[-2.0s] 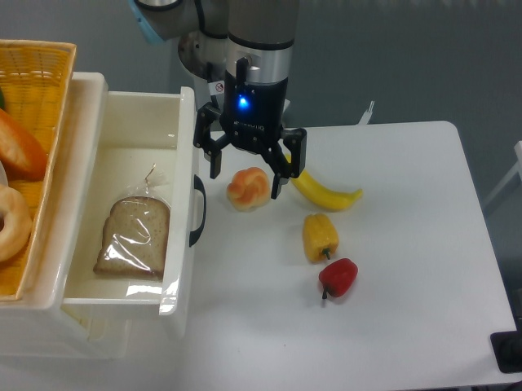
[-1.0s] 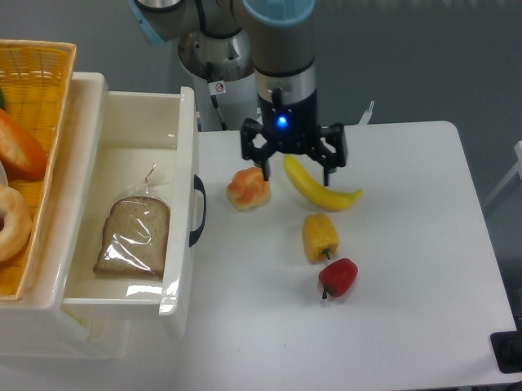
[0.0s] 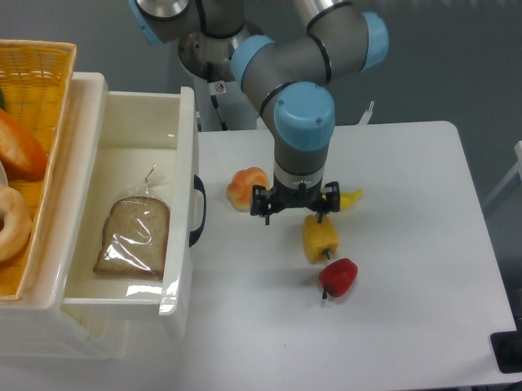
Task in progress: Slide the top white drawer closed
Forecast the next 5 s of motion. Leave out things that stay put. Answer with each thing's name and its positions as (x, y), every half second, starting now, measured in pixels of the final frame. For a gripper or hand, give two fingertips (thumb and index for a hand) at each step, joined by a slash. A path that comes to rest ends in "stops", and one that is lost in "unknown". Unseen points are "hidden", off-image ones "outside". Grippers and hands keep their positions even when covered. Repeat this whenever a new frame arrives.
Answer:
white drawer with black handle: (132, 207) (132, 207) (132, 207) (131, 207) (126, 207) (117, 206) (104, 206) (95, 205) stops
bread slice in clear bag: (135, 233) (135, 233) (135, 233) (133, 233) (127, 232) (112, 230) (99, 230) hidden hidden hidden hidden
gripper: (316, 218)/(269, 220) (285, 234)/(239, 233) (272, 238)/(226, 236) (267, 237)/(221, 234) (261, 238)/(214, 234) (246, 239)/(198, 233) (219, 239)/(171, 230) (203, 241)/(154, 230) (197, 241)/(149, 229) (261, 248)/(214, 231) (344, 237)/(301, 210)

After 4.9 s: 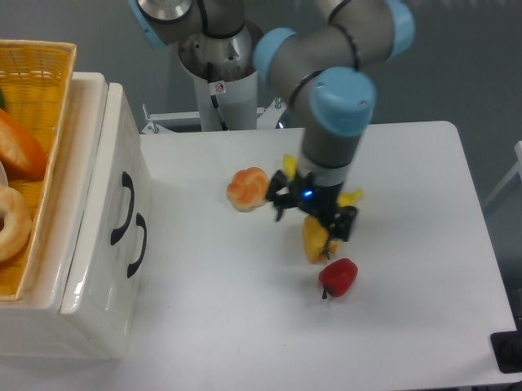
white drawer with black handle: (91, 205) (91, 205) (91, 205) (95, 206) (118, 207) (124, 207) stops
bread slice in clear bag: hidden hidden hidden hidden (120, 232) (120, 232) (117, 236) (109, 254) (115, 220) (223, 212) (343, 276)
human hand: outside outside (139, 295)/(141, 256) (132, 250)/(130, 224) (177, 239)/(171, 209) (123, 220)/(119, 189) (102, 223)/(105, 205) (118, 207)/(128, 189) (110, 175)/(125, 160) (243, 223)/(266, 217) (347, 314)/(365, 313)
gripper: (328, 241)/(283, 217) (381, 230)/(343, 199) (393, 227)/(355, 196) (396, 227)/(358, 195) (390, 230)/(353, 197) (396, 227)/(358, 194) (402, 221)/(363, 190) (404, 217)/(365, 186) (405, 214)/(366, 184) (409, 209)/(369, 179) (411, 207)/(371, 177)

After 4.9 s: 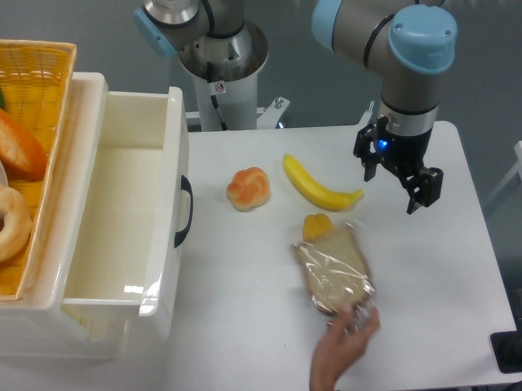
white drawer with black handle: (124, 207) (124, 207) (124, 207) (124, 207) (114, 206) (93, 205) (87, 204) stops
bread slice in clear bag: (335, 272) (371, 292) (377, 296) (377, 296) (377, 296) (377, 296) (363, 278) (337, 259) (308, 253) stops
yellow bell pepper: (321, 237) (319, 236) (315, 233) (315, 233) (315, 233) (315, 233) (306, 231) (282, 227) (250, 223) stops
red bell pepper: hidden (331, 273) (322, 270) (322, 270) (322, 270) (322, 270) (313, 273) (293, 279) (268, 287) stops
human hand: (346, 310)/(365, 306) (349, 332)/(364, 337) (250, 305)/(268, 281) (192, 263)/(212, 244) (159, 249)/(169, 220) (110, 251)/(123, 214) (225, 258)/(235, 232) (316, 262)/(321, 245) (282, 262)/(284, 237) outside outside

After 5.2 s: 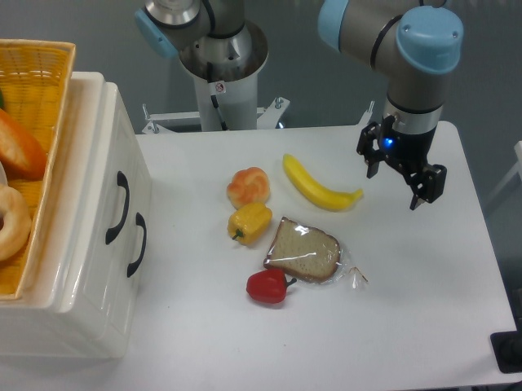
gripper: (413, 204)/(373, 175) (413, 204)/(373, 175) (411, 204)/(371, 175) (411, 205)/(372, 175) (410, 205)/(371, 175) (385, 227)/(349, 195) (360, 254)/(328, 219) (352, 258)/(320, 223) (349, 252)/(309, 223) (341, 246)/(297, 223) (332, 228)/(282, 216)

